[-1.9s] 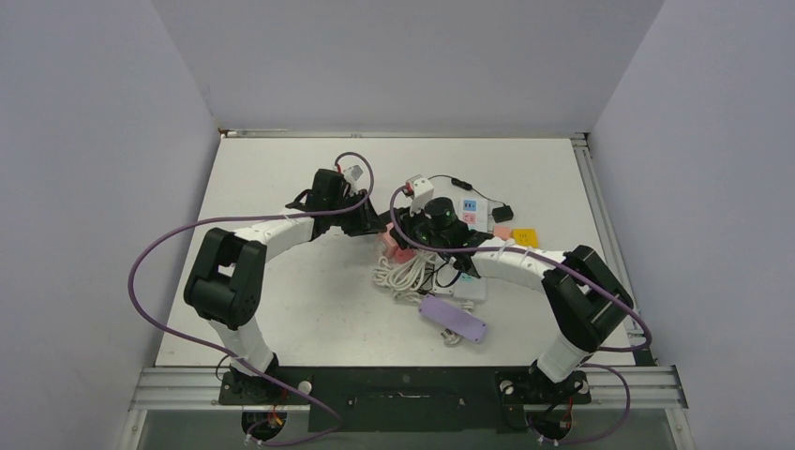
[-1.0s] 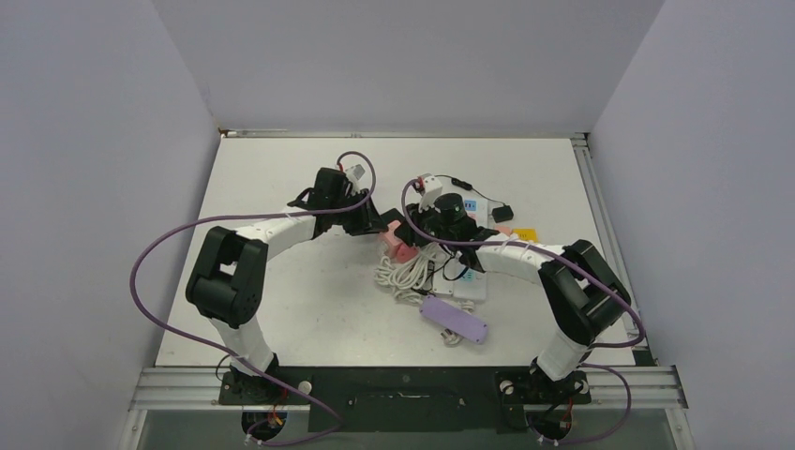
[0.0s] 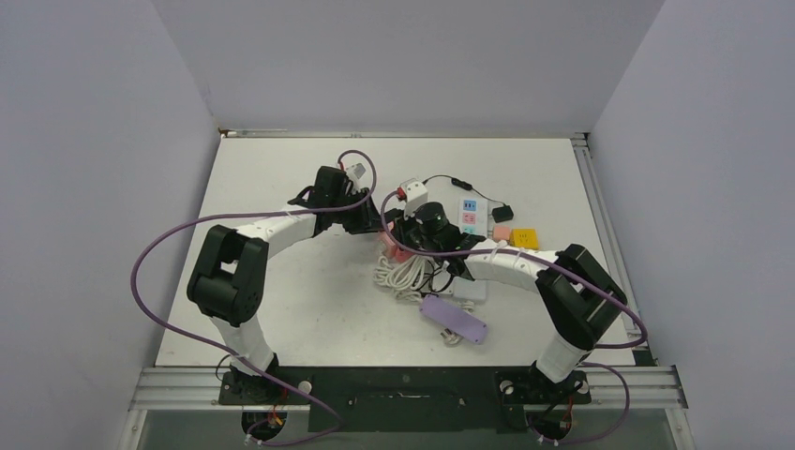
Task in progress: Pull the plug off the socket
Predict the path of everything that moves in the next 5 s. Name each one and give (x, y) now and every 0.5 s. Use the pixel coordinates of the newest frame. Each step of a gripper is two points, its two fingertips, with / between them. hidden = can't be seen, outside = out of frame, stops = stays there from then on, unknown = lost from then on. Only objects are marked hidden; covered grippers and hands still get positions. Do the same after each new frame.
pink cube socket: (399, 244) (399, 244) (399, 244) (399, 243) (400, 243) (402, 244) (405, 245) (405, 245) (409, 246) stops
black power adapter: (390, 219) (389, 219) (389, 220) (390, 219) (392, 219) (394, 221) (397, 221) (397, 222) (402, 224) (409, 218) (402, 218)
coiled white cable with plug: (409, 270) (408, 271) (406, 273) (409, 271) (411, 272) (412, 273) (416, 272) (413, 277) (420, 274) stops
robot's left gripper: (382, 230)/(387, 229) (384, 230)/(389, 229) (384, 231)/(388, 229) (384, 230)/(389, 229) (386, 231)/(390, 230) (387, 232)/(391, 231) (390, 233)/(394, 232) (390, 234)/(395, 233) (393, 233)/(398, 232) (379, 254)/(384, 254) (360, 231)/(381, 229)
robot's right gripper: (392, 232)/(396, 229) (395, 231)/(399, 229) (391, 234)/(396, 232) (396, 231)/(400, 230) (395, 233)/(400, 231) (397, 236)/(401, 234) (402, 234)/(407, 232) (399, 239)/(404, 237) (407, 234)/(412, 232) (416, 226)/(421, 226) (395, 235)/(416, 229)

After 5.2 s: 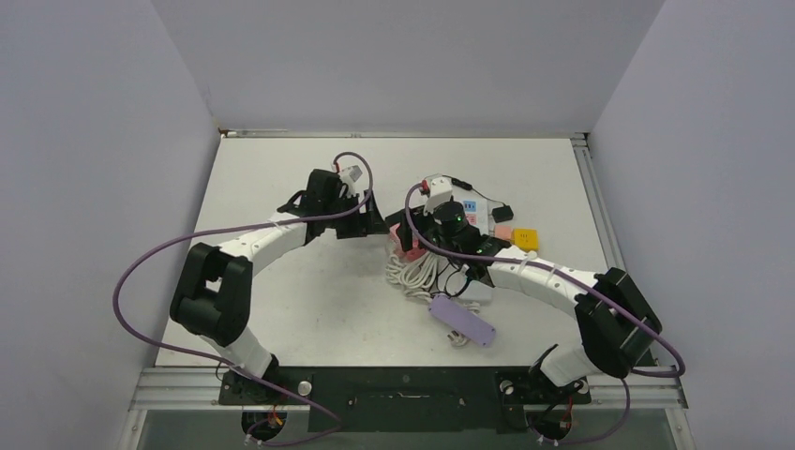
black power adapter: (396, 219) (400, 218) (400, 218) (401, 217) (401, 216) (406, 214) (411, 213) stops
robot's left gripper: (370, 233)/(389, 230) (382, 242)/(399, 238) (386, 246)/(399, 242) (391, 242)/(402, 239) (392, 243)/(403, 239) (395, 241)/(407, 239) stops
robot's right gripper: (398, 230)/(422, 222) (411, 237)/(426, 230) (413, 241)/(423, 237) (414, 242)/(422, 239) (415, 243)/(420, 240) (419, 244)/(420, 243) (420, 242)/(422, 241) (423, 239)/(424, 238) (417, 239)/(431, 235) (410, 229)/(421, 226) (414, 231)/(418, 230)

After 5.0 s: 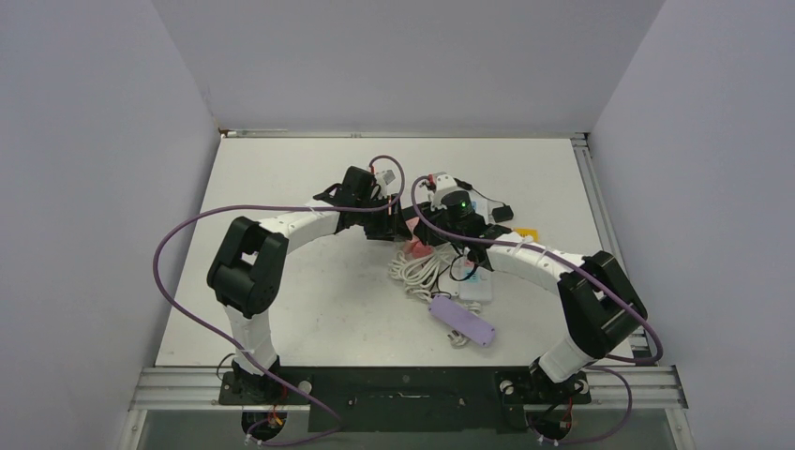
coiled white cable with plug: (424, 266) (424, 266) (424, 266) (425, 266) (425, 267) (424, 270) (426, 271) (429, 271) (437, 261) (444, 246) (469, 216)
robot's left gripper: (399, 240)/(411, 238) (380, 234)/(396, 230) (391, 221)/(403, 217) (402, 226)/(409, 224) (406, 225)/(411, 224) (409, 225)/(414, 224) (412, 226)/(417, 225) (416, 227)/(421, 226) (416, 227)/(421, 226) (415, 226)/(421, 226) (394, 227)/(416, 227)
robot's right gripper: (415, 231)/(418, 230) (414, 230)/(418, 228) (414, 230)/(418, 228) (416, 229)/(420, 228) (415, 230)/(420, 229) (419, 230)/(424, 229) (420, 233)/(425, 232) (428, 230)/(433, 230) (422, 232)/(427, 231) (430, 222)/(436, 221) (490, 175)/(495, 176)

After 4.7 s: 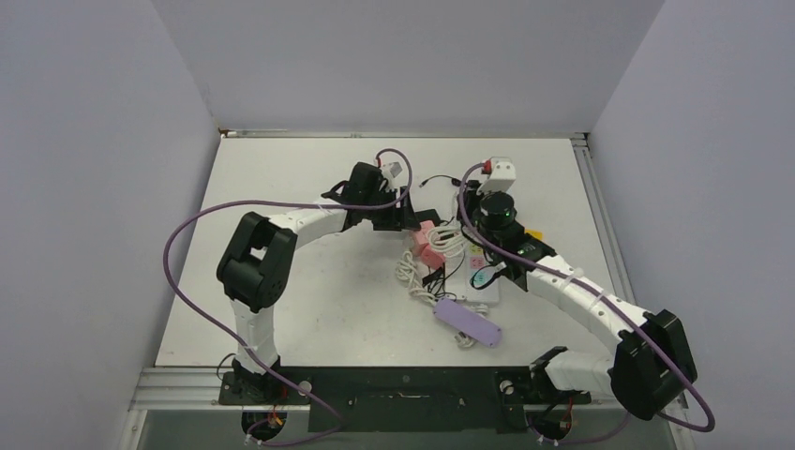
pink cube socket: (427, 242) (427, 242) (427, 242) (427, 243) (427, 245) (427, 246) (425, 248) (416, 249) (412, 246) (413, 240) (412, 237)
black power adapter: (426, 218) (425, 218) (425, 218) (425, 218) (422, 219) (420, 220) (417, 221) (409, 223) (406, 220) (407, 213) (404, 209)
coiled white cable with plug: (447, 239) (486, 227) (482, 243) (482, 244) (501, 228) stops
robot's left gripper: (405, 228)/(420, 227) (383, 213)/(406, 213) (358, 203)/(382, 200) (361, 206)/(385, 204) (359, 209)/(383, 208) (362, 211)/(386, 212) (365, 214)/(389, 215) (370, 219)/(392, 216) (385, 229)/(402, 222) (391, 235)/(408, 227) (403, 233)/(411, 229)
robot's right gripper: (459, 196)/(465, 196) (506, 189)/(511, 190) (493, 204)/(512, 208) (456, 207)/(489, 206) (407, 246)/(435, 234) (408, 243)/(438, 230) (410, 235)/(425, 228) (409, 244)/(425, 236) (398, 247)/(414, 237) (400, 240)/(417, 230) (399, 237)/(417, 227)

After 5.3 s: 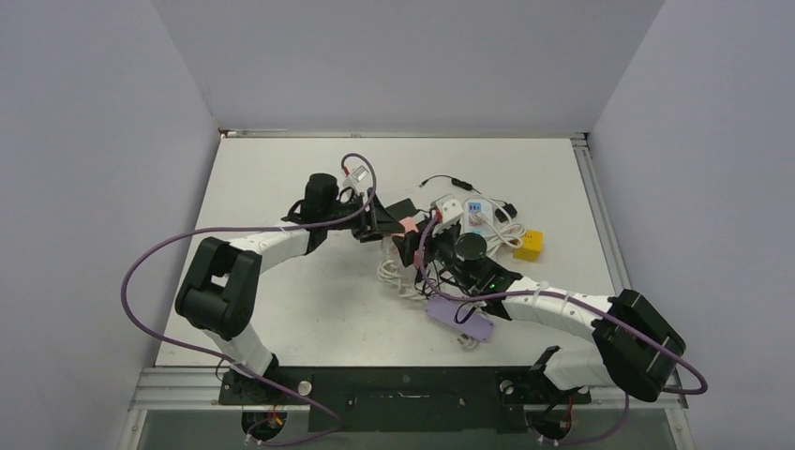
pink cube socket: (410, 236) (391, 235) (390, 234) (389, 233) stops
black power adapter: (401, 209) (384, 206) (383, 204) (382, 202) (381, 201) stops
purple power strip: (460, 317) (444, 313) stops
bundled white cord: (399, 278) (386, 276) stops
robot's left gripper: (396, 234)/(404, 229) (377, 229)/(386, 223) (378, 229)/(387, 224) (377, 227)/(386, 223) stops
robot's right gripper: (393, 237)/(422, 221) (389, 249)/(413, 230) (389, 257)/(404, 243) (390, 258)/(396, 251) (386, 258)/(395, 250) (385, 252)/(389, 248) (383, 248)/(387, 246) (386, 243)/(390, 242) (387, 244)/(391, 242) (385, 250)/(389, 248) (385, 251)/(389, 248)

